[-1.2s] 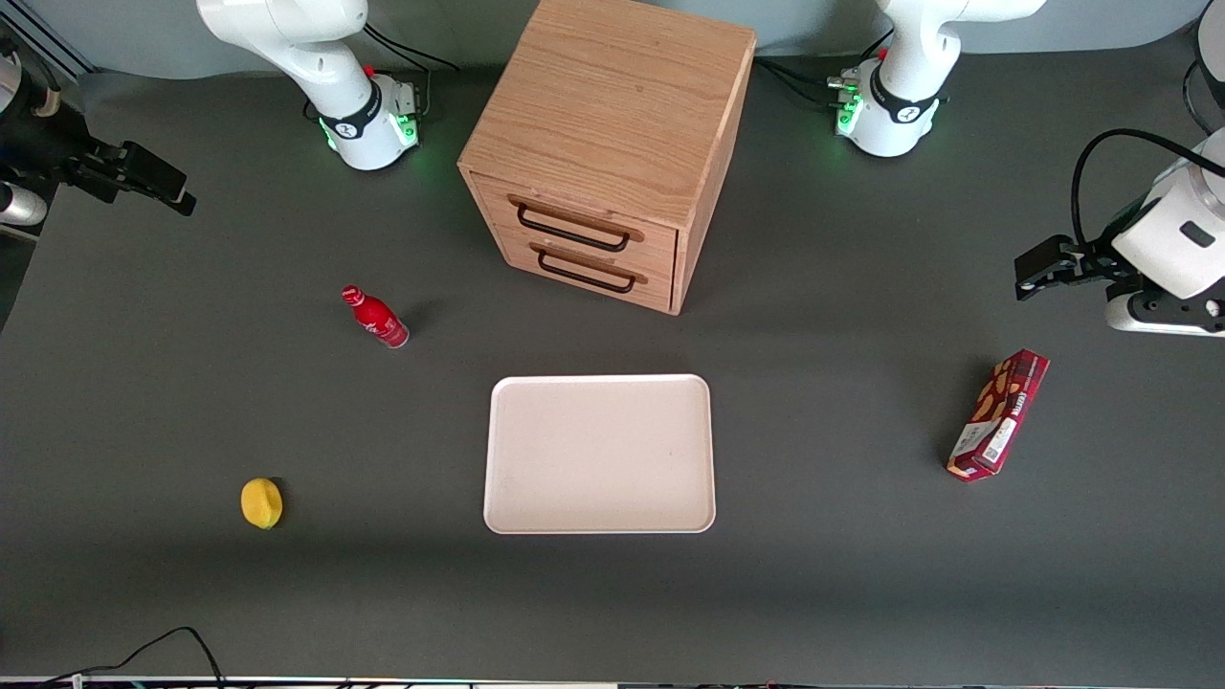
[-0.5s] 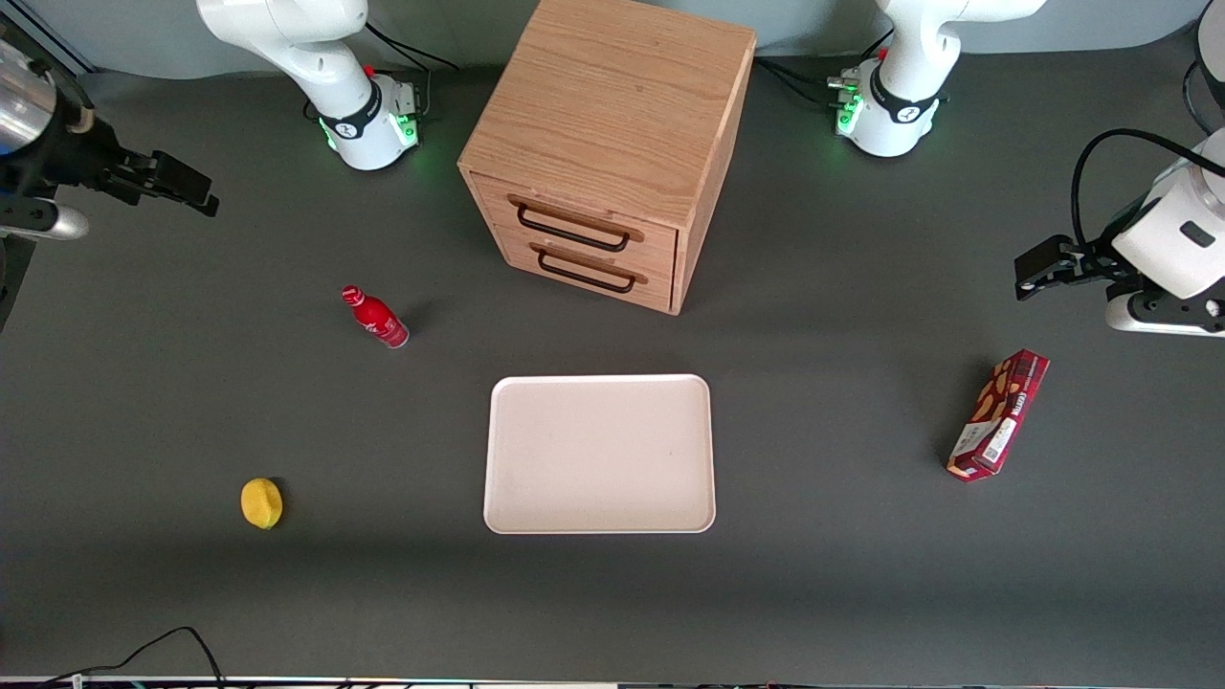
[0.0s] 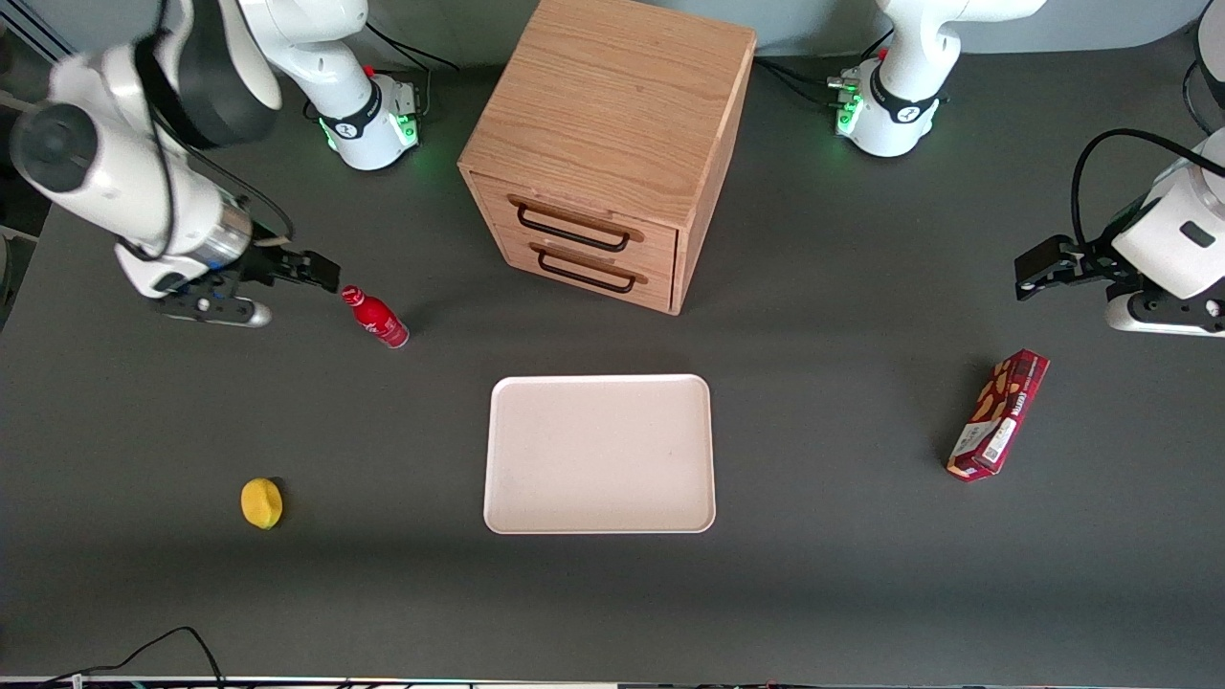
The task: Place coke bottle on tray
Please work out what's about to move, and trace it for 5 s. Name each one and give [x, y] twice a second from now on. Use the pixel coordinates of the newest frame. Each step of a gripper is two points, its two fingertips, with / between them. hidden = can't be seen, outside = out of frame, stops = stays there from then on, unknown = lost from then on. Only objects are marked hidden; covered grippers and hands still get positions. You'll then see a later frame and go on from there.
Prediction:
red coke bottle: [377, 320] [377, 320] [378, 320] [387, 326] [413, 368] [438, 410] [463, 449] [481, 476] [499, 503] stops
gripper: [277, 281]/[335, 287] [326, 299]/[376, 305] [341, 300]/[377, 304] [357, 302]/[374, 303] [299, 273]/[320, 273] [312, 323]/[335, 325] [443, 448]/[461, 457] [473, 487]/[490, 496] [468, 488]/[498, 506] [382, 406]/[445, 431] [152, 225]/[226, 237]

